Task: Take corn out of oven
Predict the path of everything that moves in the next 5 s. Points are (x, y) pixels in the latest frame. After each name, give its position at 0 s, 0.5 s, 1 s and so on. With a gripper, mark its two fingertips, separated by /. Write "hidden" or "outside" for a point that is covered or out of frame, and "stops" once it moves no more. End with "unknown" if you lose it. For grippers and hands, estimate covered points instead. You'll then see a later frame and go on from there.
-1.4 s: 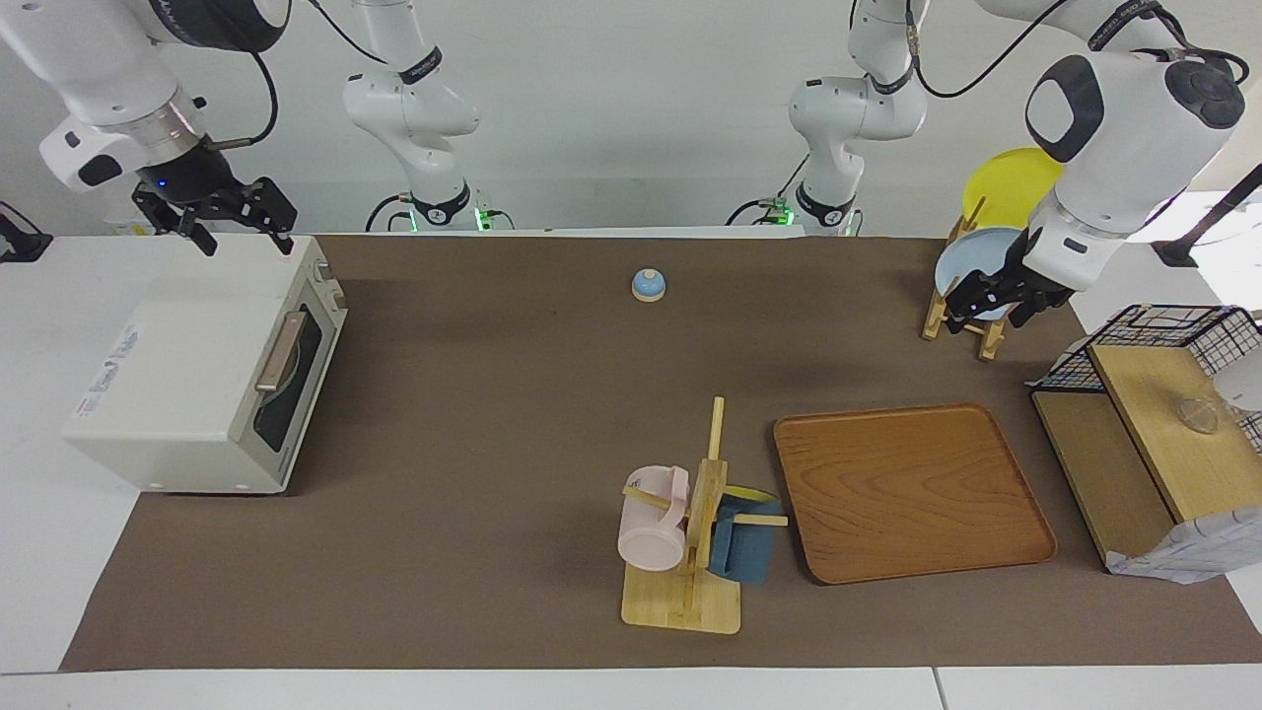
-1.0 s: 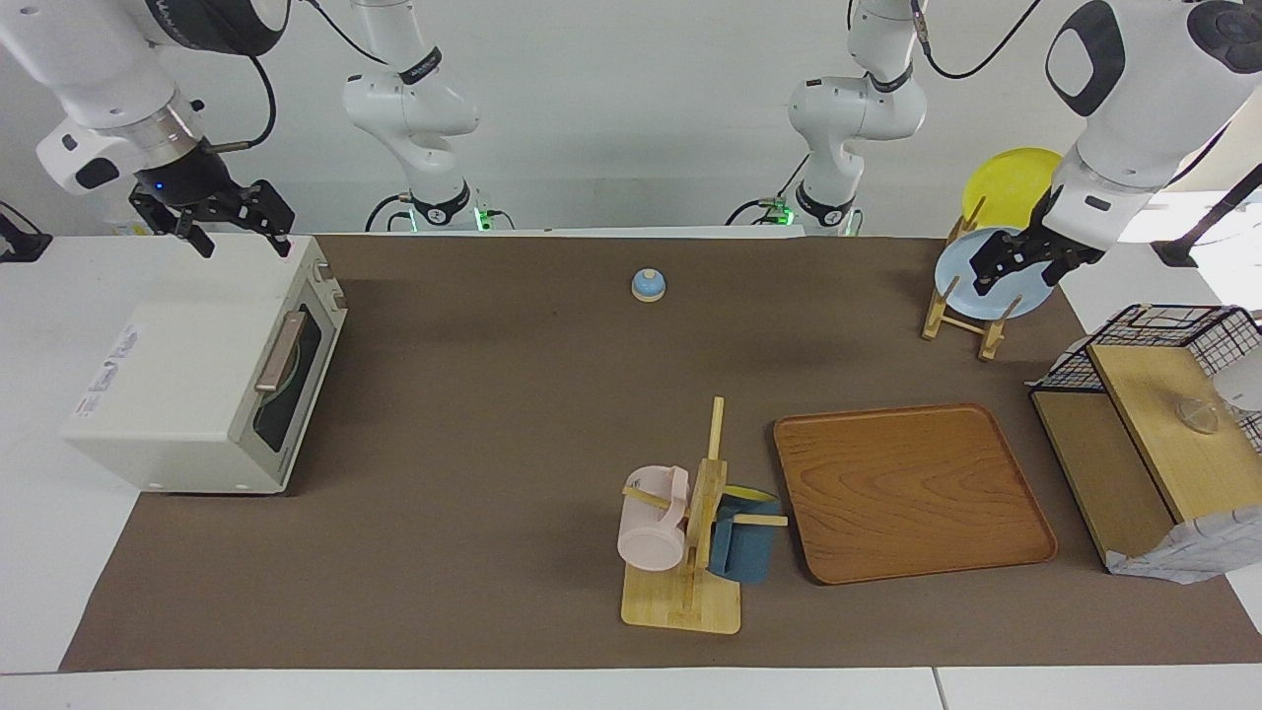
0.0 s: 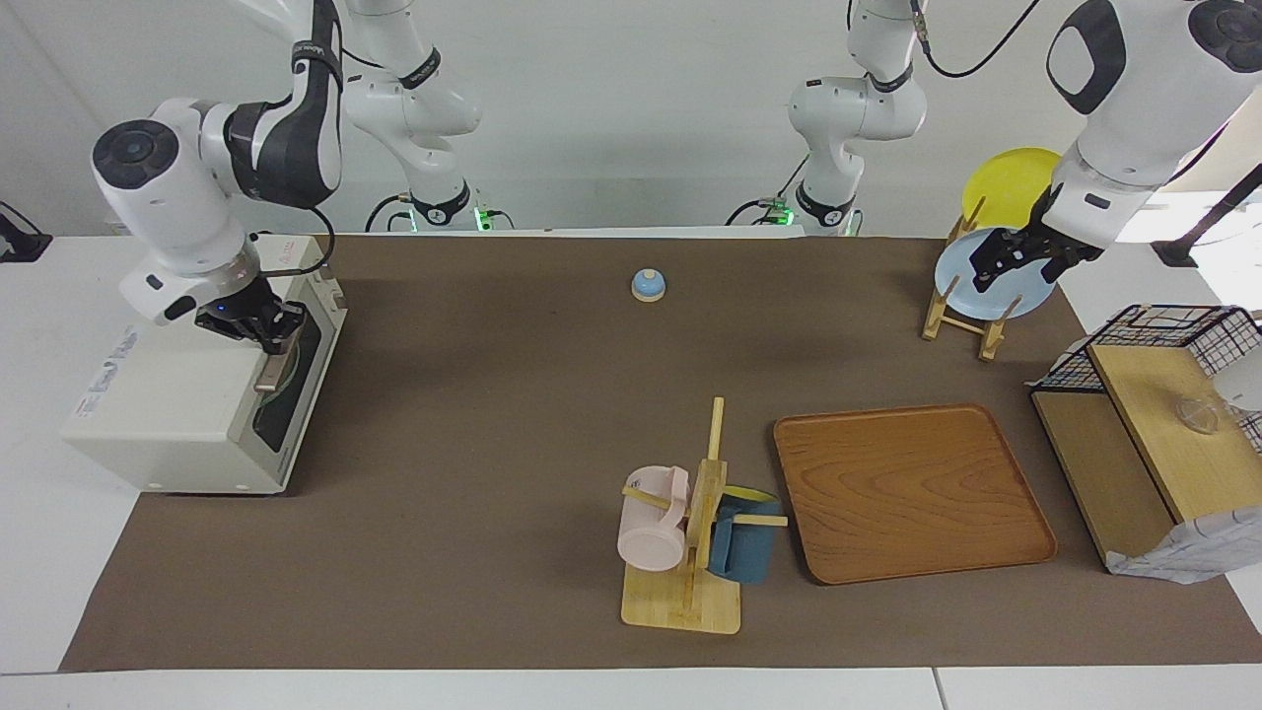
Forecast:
oven door with glass window: (292, 375) (315, 390) (323, 394) (313, 386) (346, 402) (359, 408) stops
pale green plate: hidden hidden (270, 377) (270, 377) (289, 379) (301, 381) (302, 381) (329, 389) (554, 364) (665, 397) (665, 400)
yellow corn cob: hidden hidden (264, 373) (264, 373) (284, 374) (299, 375) (302, 375) (319, 384) (502, 370) (640, 385) (677, 392)
robot's left gripper: (985, 285)/(1050, 274) (985, 285)/(1050, 274) (985, 285)/(1050, 274) (985, 285)/(1050, 274) (985, 285)/(1050, 274) (985, 285)/(1050, 274) (985, 285)/(1050, 274) (985, 285)/(1050, 274) (983, 284)/(1049, 273) (986, 282)/(1050, 270) (883, 326)/(943, 316)
robot's right gripper: (273, 349)/(274, 349) (310, 358)/(311, 358) (366, 394)/(403, 395) (337, 381)/(377, 383) (378, 381)/(404, 382) (364, 377)/(395, 380) (347, 383)/(375, 383) (378, 374)/(381, 374) (615, 366)/(616, 367) (717, 391)/(734, 395) (535, 391)/(555, 396)

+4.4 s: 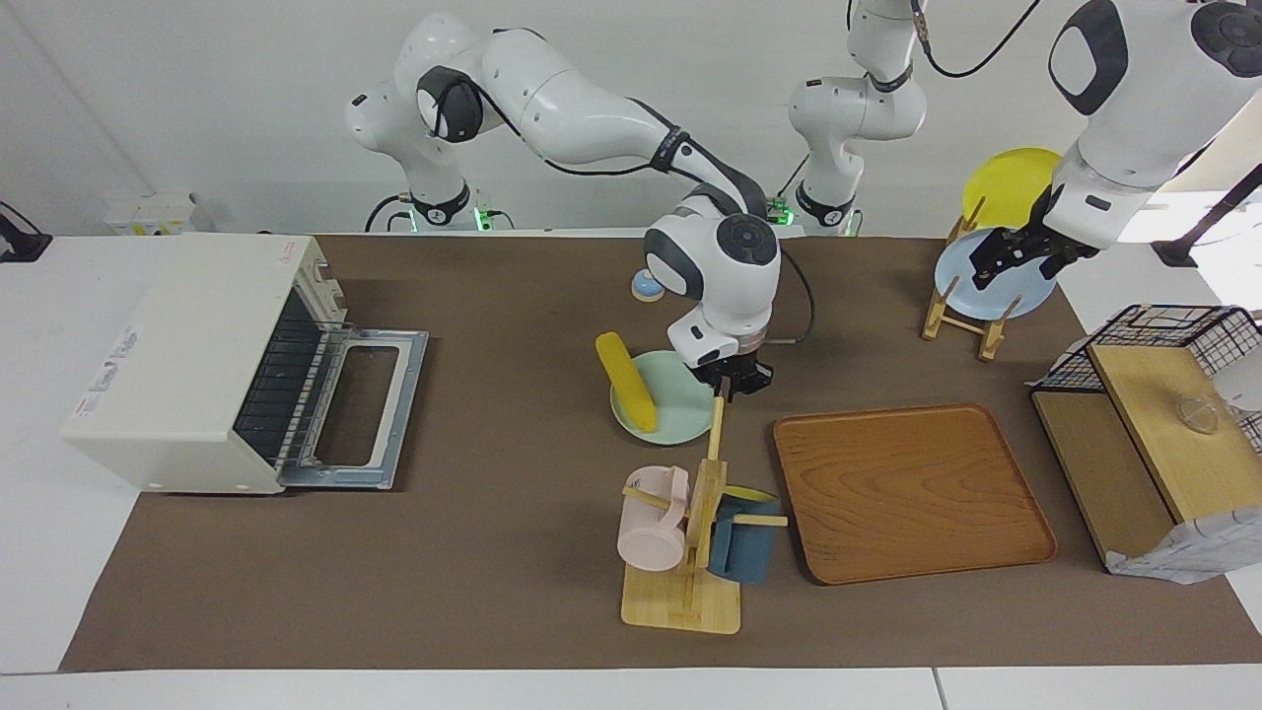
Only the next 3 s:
oven door with glass window: (359, 408) (359, 408) (359, 408) (359, 408) (321, 389) (295, 376) (292, 375)
pale green plate: (665, 396) (665, 400) (666, 399) (665, 401) (670, 405) (681, 410) (684, 412)
yellow corn cob: (627, 383) (680, 391) (669, 395) (665, 399) (685, 407) (838, 434) (917, 460)
robot's left gripper: (984, 283)/(1049, 271) (949, 303)/(1011, 293) (697, 373)/(751, 368) (650, 396)/(701, 394) (662, 400)/(691, 399) (822, 432)/(852, 426) (896, 452)/(948, 446)
robot's right gripper: (717, 398)/(724, 400) (603, 385)/(623, 390) (468, 425)/(473, 426) (419, 414)/(422, 414) (363, 382)/(367, 382) (224, 266)/(276, 265) (215, 236)/(290, 234)

